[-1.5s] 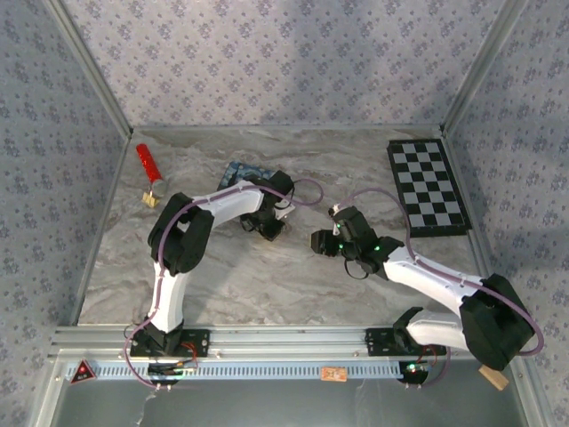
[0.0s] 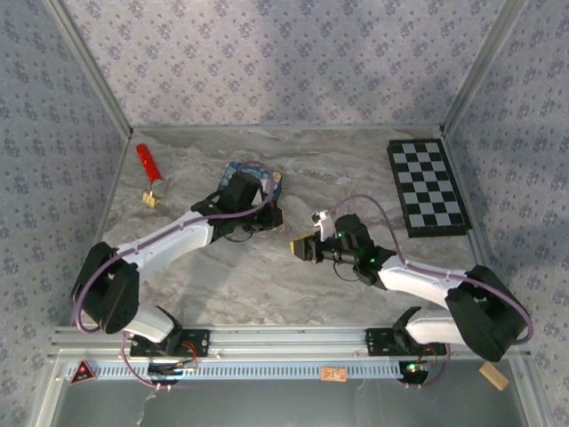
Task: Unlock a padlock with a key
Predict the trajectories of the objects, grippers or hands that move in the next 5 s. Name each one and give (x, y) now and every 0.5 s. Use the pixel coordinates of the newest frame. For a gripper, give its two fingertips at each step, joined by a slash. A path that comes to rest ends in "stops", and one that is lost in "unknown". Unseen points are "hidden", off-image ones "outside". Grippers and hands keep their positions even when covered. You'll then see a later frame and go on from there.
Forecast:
small silver key: (281, 222) (287, 225) (293, 227) (296, 228) (297, 228) (299, 230) (306, 224) (311, 217) (306, 223) (303, 228) (302, 228)
robot's left gripper: (283, 218)/(283, 218) (289, 219)/(289, 219) (296, 226)/(296, 226) (296, 226)/(296, 226) (297, 227)/(297, 227) (298, 229)/(298, 229) (280, 222)/(293, 226) (293, 218)/(296, 228) (304, 234)/(304, 241) (305, 234)/(304, 244) (304, 234)/(304, 239)
robot's right gripper: (292, 244)/(299, 241) (295, 247)/(299, 239) (296, 243)/(298, 238) (297, 241)/(301, 233) (298, 238)/(303, 229) (298, 239)/(300, 235) (309, 231)/(309, 231) (316, 216)/(316, 216) (308, 227)/(308, 226) (306, 228)/(307, 228) (306, 233)/(306, 233)

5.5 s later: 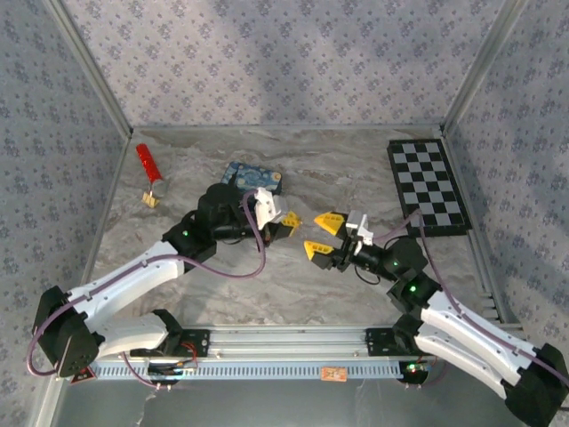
small silver key: (301, 223) (296, 213) (304, 221) (308, 213) (308, 211) (312, 211) (319, 214) (333, 220) (317, 211) (313, 212) (312, 213)
robot's left gripper: (299, 220)/(299, 220) (286, 209)/(286, 209) (300, 215)/(300, 215) (304, 209)/(304, 209) (304, 206)/(304, 206) (305, 207)/(305, 207) (310, 212)/(311, 223) (287, 200)/(292, 211) (299, 205)/(304, 216) (303, 208)/(307, 217) (307, 211)/(309, 218)
robot's right gripper: (306, 241)/(316, 220) (330, 208)/(342, 212) (307, 214)/(312, 223) (311, 211)/(314, 218) (312, 211)/(314, 215) (315, 212)/(316, 213) (326, 214)/(326, 214) (336, 220)/(336, 220) (324, 211)/(324, 211) (319, 212)/(319, 212) (318, 212)/(318, 212)

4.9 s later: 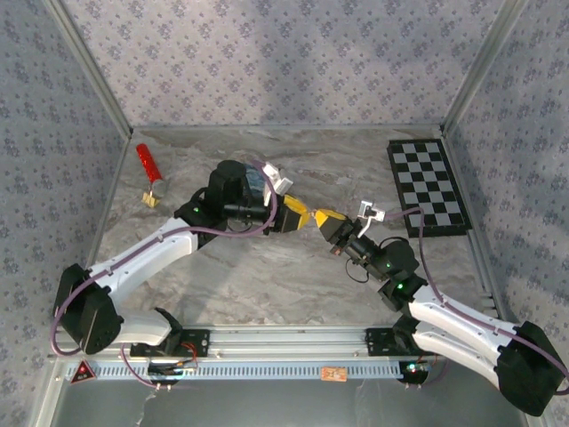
small silver key: (312, 213) (312, 213) (310, 219) (304, 229) (303, 238) (302, 243) (314, 230) (321, 223) stops
robot's left gripper: (306, 210)/(309, 217) (307, 214)/(308, 218) (305, 217)/(305, 217) (298, 231)/(298, 231) (298, 243)/(298, 243) (297, 244)/(297, 244) (291, 219)/(294, 229) (240, 199)/(251, 202) (231, 211)/(241, 210) (239, 212)/(247, 210) (247, 209)/(251, 208)
robot's right gripper: (318, 213)/(318, 212) (318, 213)/(318, 212) (317, 221)/(324, 214) (312, 236)/(316, 224) (303, 246)/(304, 237) (305, 246)/(306, 243) (311, 234)/(311, 234) (333, 231)/(334, 231) stops

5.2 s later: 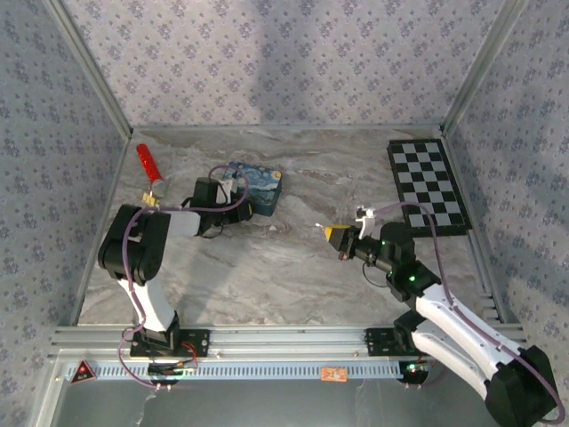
small silver key: (319, 226) (300, 233) (279, 224) (273, 218) stops
blue Starry Night box: (250, 189) (258, 192) (264, 194) stops
robot's left gripper: (249, 208)/(251, 208) (260, 208)/(261, 208) (264, 205)/(265, 204) stops
robot's right gripper: (328, 230)/(328, 230) (305, 234)/(306, 234) (286, 227)/(287, 227) (278, 220)/(278, 220) stops

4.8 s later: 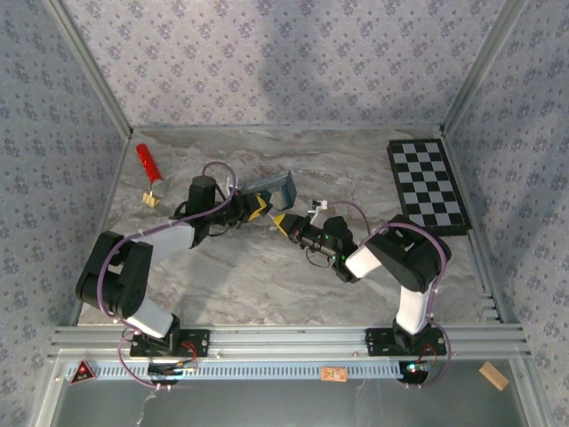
small silver key: (271, 216) (271, 215) (271, 214) (272, 213) (272, 216) (273, 219) (274, 223) (275, 229) (270, 243) (271, 236) (270, 224)
small dark padlock: (267, 208) (267, 208) (267, 207) (268, 206) (270, 208) (273, 211) (275, 215) (271, 219) stops
blue Starry Night box: (267, 193) (267, 192) (266, 191) (267, 190) (269, 192) (272, 195) (275, 200) (270, 204) (264, 206) stops
robot's left gripper: (265, 205)/(266, 203) (265, 204)/(266, 203) (266, 203)/(267, 202) (266, 203)/(267, 201) (273, 202)/(274, 201) (273, 205)/(274, 204) (273, 211)/(274, 210) (269, 215)/(270, 214) (263, 216)/(265, 215) stops
robot's right gripper: (277, 219)/(277, 219) (278, 218)/(278, 218) (278, 217)/(278, 217) (277, 217)/(277, 217) (279, 213)/(279, 214) (280, 215)/(281, 215) (280, 223)/(280, 223) (285, 225)/(289, 228) (275, 253)/(283, 243) (268, 248)/(274, 238) (270, 234)/(276, 226)

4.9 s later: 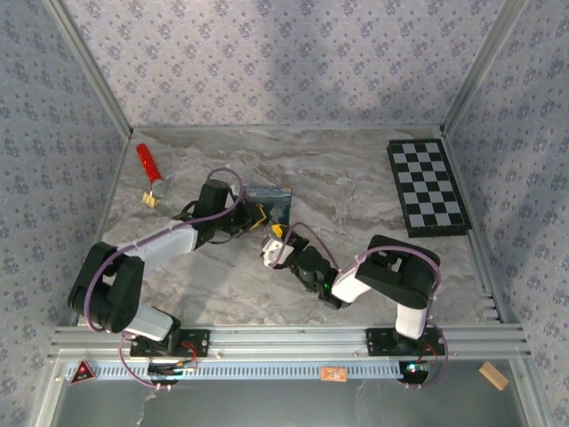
small silver key: (269, 224) (271, 224) (271, 225) (270, 225) (271, 226) (274, 229) (276, 233) (277, 238) stops
small dark padlock: (267, 220) (267, 220) (268, 220) (269, 220) (270, 221) (273, 224) (275, 228) (275, 234) (275, 236) (277, 236) (279, 234)
robot's left gripper: (263, 216)/(265, 215) (264, 216)/(266, 215) (265, 217)/(266, 215) (265, 216)/(267, 215) (269, 217)/(270, 215) (273, 218)/(274, 217) (271, 222)/(276, 219) (265, 224)/(271, 221) (266, 227)/(270, 225) (269, 228)/(271, 227) (273, 225)/(273, 225)
robot's right gripper: (269, 235)/(275, 227) (271, 235)/(277, 228) (272, 230)/(277, 224) (273, 229)/(274, 228) (276, 230)/(276, 230) (278, 234)/(278, 233) (278, 241)/(279, 240) (281, 248)/(282, 248) (277, 249)/(278, 249) (281, 248)/(282, 248) (280, 251)/(288, 249)

